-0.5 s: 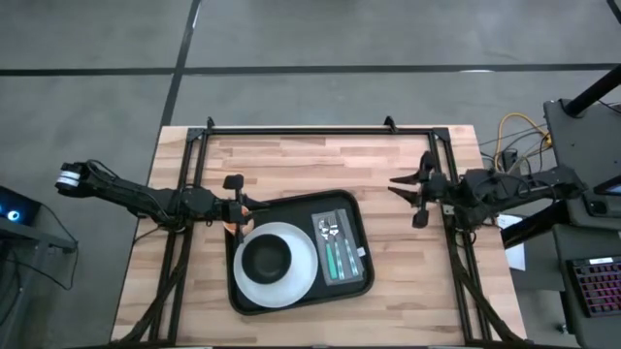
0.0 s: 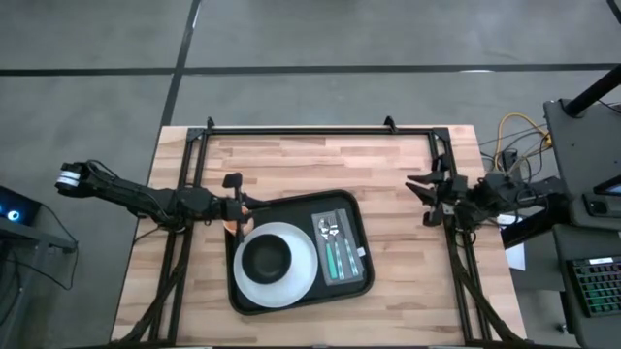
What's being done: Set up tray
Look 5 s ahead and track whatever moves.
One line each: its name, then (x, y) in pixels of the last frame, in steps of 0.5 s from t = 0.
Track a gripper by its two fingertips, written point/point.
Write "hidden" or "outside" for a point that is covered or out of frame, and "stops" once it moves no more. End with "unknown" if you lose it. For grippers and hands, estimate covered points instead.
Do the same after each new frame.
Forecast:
robot's left gripper: (269, 203)/(269, 205) (253, 197)/(253, 199) (231, 194)/(232, 196) (238, 199)/(238, 201) (248, 206)/(248, 208) (252, 212)/(252, 213) stops
robot's right gripper: (405, 183)/(405, 179) (412, 190)/(412, 184) (405, 194)/(406, 190) (395, 203)/(396, 197) (391, 206)/(392, 201) stops

